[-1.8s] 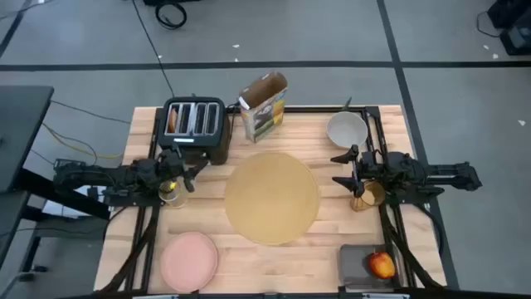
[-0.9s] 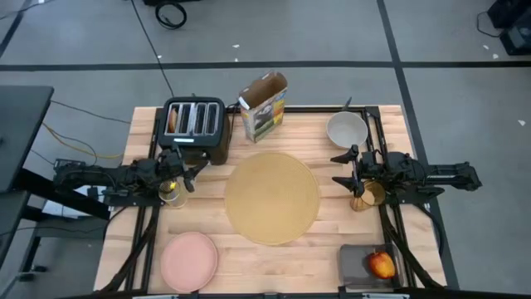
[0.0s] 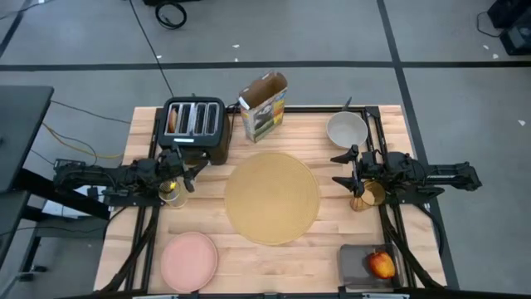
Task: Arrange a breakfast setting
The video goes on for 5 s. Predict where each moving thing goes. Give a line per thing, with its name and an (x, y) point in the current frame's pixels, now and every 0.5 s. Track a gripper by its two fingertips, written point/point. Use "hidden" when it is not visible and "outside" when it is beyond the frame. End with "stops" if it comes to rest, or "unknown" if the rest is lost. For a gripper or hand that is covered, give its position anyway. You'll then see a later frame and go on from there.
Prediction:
cereal box: (264, 106) (264, 106) (264, 106) (264, 106) (264, 106) (264, 106) (264, 106) (263, 106) (262, 107) (264, 109) (270, 125)
robot's left gripper: (205, 153)/(209, 162) (205, 152)/(208, 161) (202, 148)/(201, 153) (217, 149)/(217, 156) (220, 133)/(227, 141) (249, 118)/(256, 125) (254, 91)/(267, 102) (264, 93)/(275, 106) (260, 103)/(269, 115) (267, 109)/(267, 109) (264, 119)/(264, 119)
robot's right gripper: (330, 177)/(329, 159) (330, 177)/(329, 159) (330, 177)/(329, 159) (331, 177)/(329, 159) (336, 169)/(333, 153) (366, 150)/(353, 139) (381, 121)/(365, 115) (336, 126)/(334, 114) (322, 131)/(323, 119) (320, 135)/(321, 121) (317, 146)/(321, 128)

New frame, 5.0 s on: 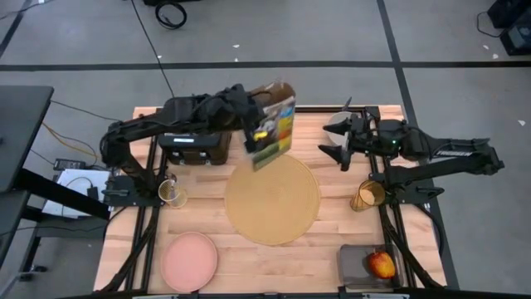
cereal box: (270, 125) (231, 161) (225, 161) (220, 160) (215, 159) stops
white bowl: (347, 130) (347, 130) (347, 130) (347, 130) (347, 130) (347, 130) (347, 130) (347, 130) (347, 130) (344, 129) (333, 135)
robot's left gripper: (264, 119)/(264, 119) (232, 157)/(232, 157) (221, 173)/(221, 173) (215, 151)/(215, 152) (214, 155)/(214, 156) (211, 161)/(215, 165) (211, 156)/(221, 166) (232, 133)/(239, 145) (240, 148)/(239, 166) (238, 156)/(237, 176) (236, 159)/(235, 179)
robot's right gripper: (317, 146)/(321, 128) (313, 157)/(316, 138) (308, 170)/(312, 150) (303, 164)/(309, 146) (299, 167)/(305, 149) (305, 161)/(314, 147) (307, 153)/(318, 141) (320, 139)/(333, 128) (328, 143)/(337, 136) (330, 141)/(330, 141) (314, 163)/(314, 163)

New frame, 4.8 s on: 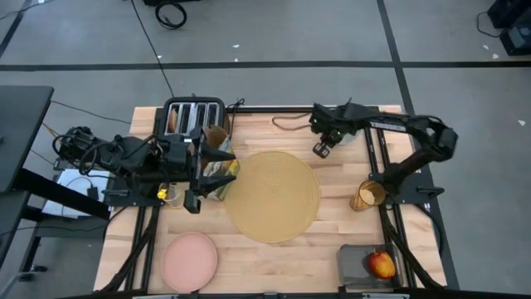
white bowl: (342, 127) (319, 146) (295, 165) (272, 184) (272, 185) (272, 185) (271, 186) (272, 188) stops
robot's left gripper: (238, 158)/(237, 177) (231, 156)/(230, 176) (231, 157)/(229, 176) (230, 159)/(229, 179) (230, 157)/(230, 177) (226, 149)/(230, 165) (221, 142)/(229, 156) (222, 143)/(229, 158) (216, 145)/(224, 158) (214, 144)/(223, 155) (213, 159)/(221, 171)
robot's right gripper: (325, 144)/(325, 144) (297, 193)/(297, 193) (288, 198)/(288, 198) (289, 199)/(288, 198) (291, 204)/(289, 202) (284, 207)/(279, 202) (278, 201)/(274, 195) (281, 205)/(277, 199) (277, 205)/(273, 198) (311, 186)/(309, 179) (301, 191)/(300, 185)

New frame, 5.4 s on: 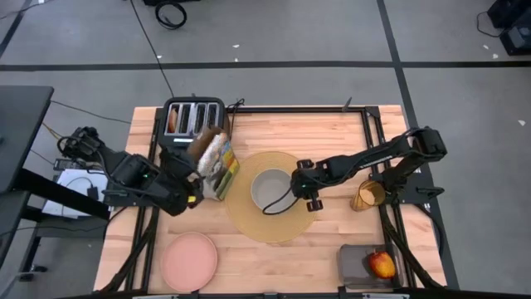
cereal box: (213, 162) (212, 162) (209, 163) (211, 158) (221, 140) (228, 119) (232, 106) (236, 107) (240, 107) (253, 113) (276, 126)
robot's left gripper: (198, 164)/(206, 176) (199, 165)/(207, 178) (202, 170)/(206, 175) (207, 168)/(207, 168) (203, 145)/(203, 145) (207, 132)/(207, 133) (208, 117)/(209, 118) (212, 120)/(213, 121) (219, 118)/(219, 119) (210, 114)/(213, 135) (215, 139)/(213, 164)
robot's right gripper: (300, 193)/(298, 186) (301, 187)/(300, 180) (289, 182)/(289, 174) (266, 162)/(268, 147) (290, 123)/(291, 106) (306, 134)/(299, 124) (286, 127)/(275, 112) (278, 119)/(264, 102) (277, 117)/(266, 105) (291, 114)/(279, 103) (320, 115)/(307, 105)

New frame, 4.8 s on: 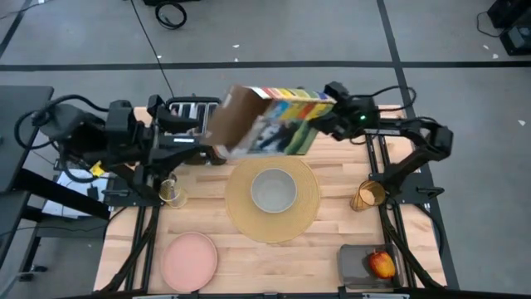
cereal box: (267, 122) (288, 132) (307, 139) (318, 149) (318, 159) (315, 164) (312, 169) (315, 168) (318, 167) (322, 164) (328, 160)
robot's left gripper: (205, 123)/(203, 148) (240, 159)/(241, 183) (241, 160)/(242, 184) (241, 161)/(242, 184) (257, 154)/(262, 174) (261, 151)/(268, 169) (256, 163)/(263, 181) (256, 162)/(263, 180) (254, 160)/(262, 177) (255, 155)/(262, 173) (252, 135)/(259, 156)
robot's right gripper: (310, 117)/(296, 106) (325, 123)/(315, 114) (340, 132)/(330, 121) (349, 145)/(340, 133) (347, 155)/(339, 143) (339, 166)/(333, 154) (334, 168)/(329, 156) (334, 166)/(331, 155) (338, 163)/(335, 154) (347, 161)/(344, 151) (353, 156)/(348, 147)

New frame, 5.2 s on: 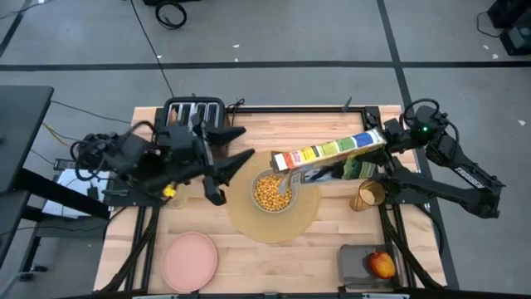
cereal box: (329, 159) (337, 152) (375, 100) (359, 74) (328, 69) (313, 68) (299, 67) (293, 79) (316, 106) (304, 97) (301, 97)
robot's left gripper: (246, 128)/(253, 149) (241, 126)/(250, 147) (252, 123)/(262, 143) (296, 103)/(304, 126) (306, 94)/(315, 116) (306, 91)/(311, 103) (288, 83)/(291, 91) (279, 88)/(282, 95) (300, 109)/(300, 114) (290, 103)/(291, 107) (289, 98)/(290, 102)
robot's right gripper: (353, 156)/(348, 147) (365, 146)/(359, 136) (410, 112)/(400, 102) (400, 90)/(389, 80) (358, 96)/(350, 86) (346, 101)/(339, 88) (335, 125)/(325, 103) (337, 155)/(331, 137) (328, 158)/(325, 140) (333, 131)/(333, 108) (332, 125)/(334, 104)

